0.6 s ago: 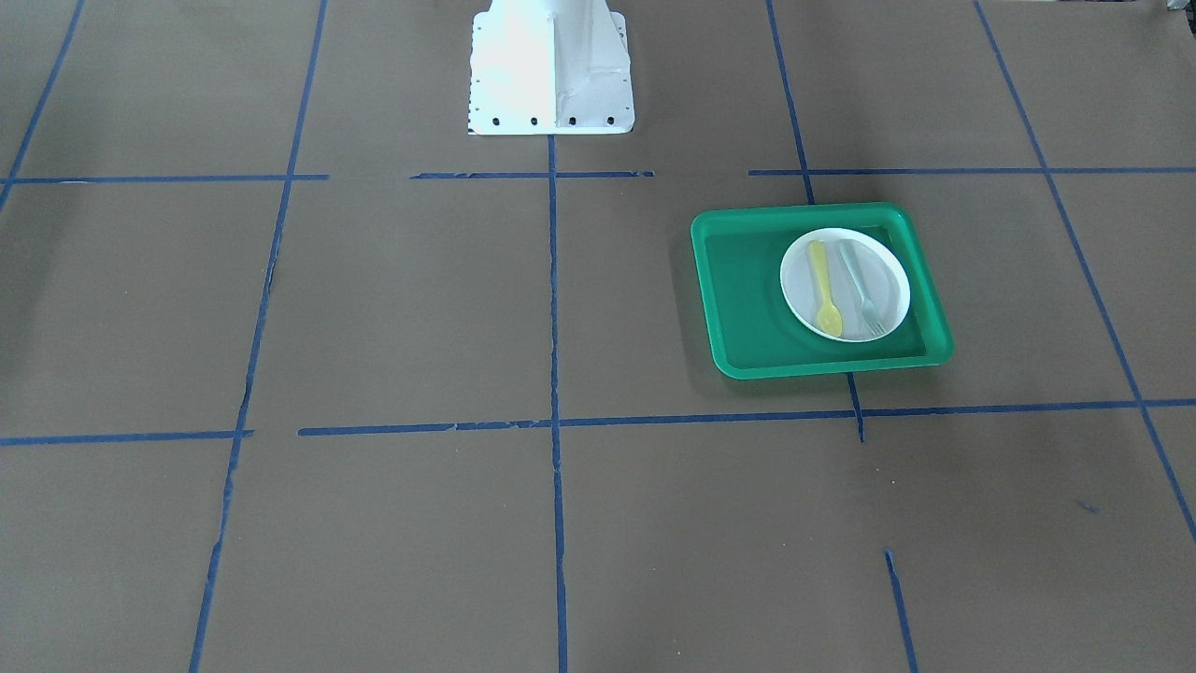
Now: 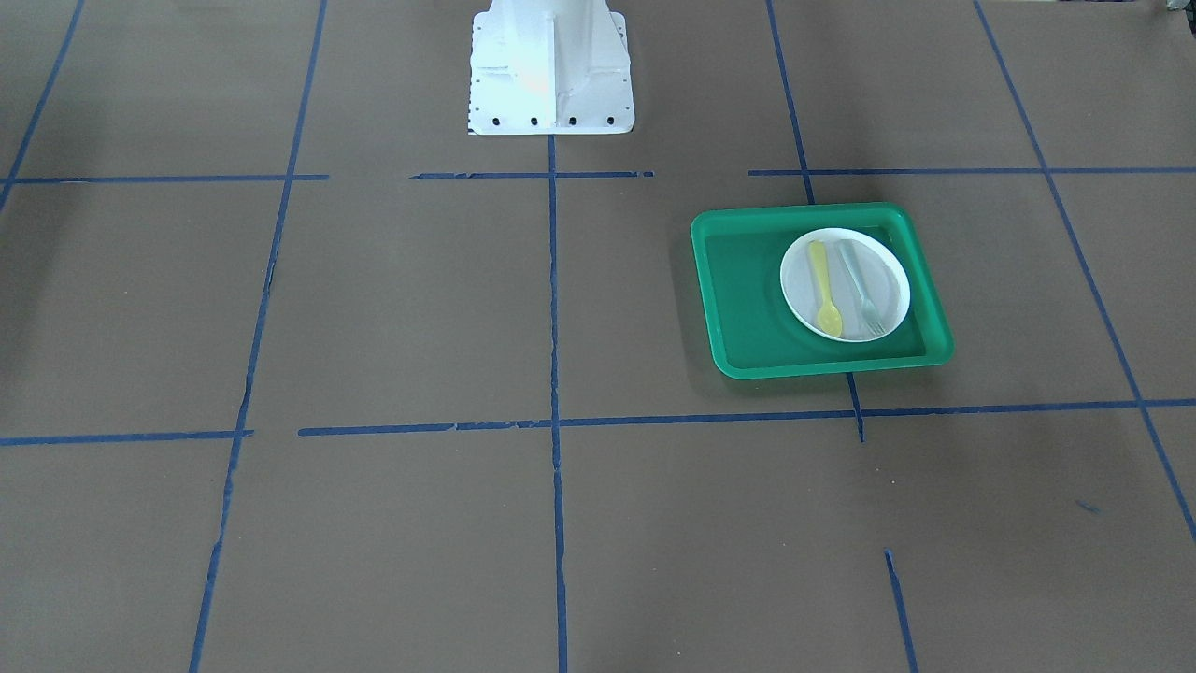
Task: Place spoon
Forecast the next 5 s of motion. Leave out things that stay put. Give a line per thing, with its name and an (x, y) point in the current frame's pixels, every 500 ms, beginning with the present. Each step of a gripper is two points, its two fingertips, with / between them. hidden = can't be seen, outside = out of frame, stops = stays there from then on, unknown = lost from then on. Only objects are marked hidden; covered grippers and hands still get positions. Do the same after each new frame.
robot's left gripper: outside outside (1169, 292)/(1097, 277) (993, 311)/(927, 306) (903, 309)/(842, 306) (872, 301)/(818, 298) (849, 298)/(812, 295) (842, 297)/(806, 295) (840, 296)/(810, 295) (838, 296)/(814, 295) (832, 295)/(821, 294)

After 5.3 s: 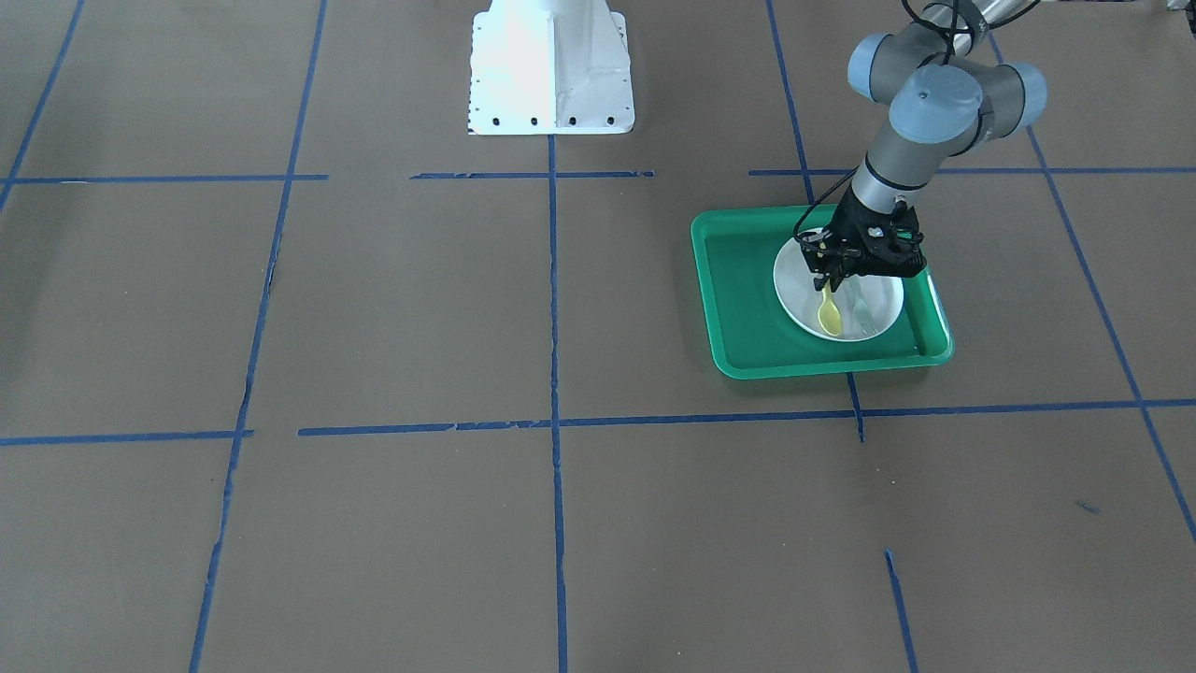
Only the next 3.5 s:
yellow plastic spoon: (826, 292) (787, 295) (749, 297) stops
robot's left gripper: (831, 293)/(820, 292) (791, 292)/(781, 293) (752, 298)/(742, 300) (753, 294)/(728, 297) (763, 289)/(726, 292) (900, 301)/(830, 300) (1152, 286)/(1070, 274) outside

